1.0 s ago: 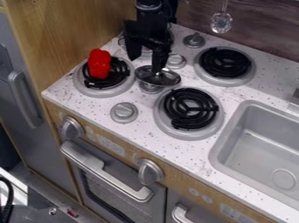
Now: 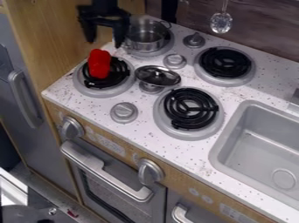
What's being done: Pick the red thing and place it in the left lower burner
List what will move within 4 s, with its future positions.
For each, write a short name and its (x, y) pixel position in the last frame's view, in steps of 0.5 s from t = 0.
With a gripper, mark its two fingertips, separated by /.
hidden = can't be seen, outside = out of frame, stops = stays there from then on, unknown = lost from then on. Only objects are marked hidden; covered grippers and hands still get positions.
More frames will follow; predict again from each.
red toy bell pepper: (100, 64) (100, 64) (100, 64) (106, 64) (115, 61) (143, 71) (175, 96) (184, 98) (193, 101)
black robot gripper: (91, 42)/(117, 47) (79, 56)/(107, 58) (87, 75)/(115, 74) (93, 78)/(121, 77) (101, 73)/(128, 74) (127, 79)/(153, 87) (156, 100)/(183, 114) (163, 100)/(191, 112) (169, 100)/(199, 110)

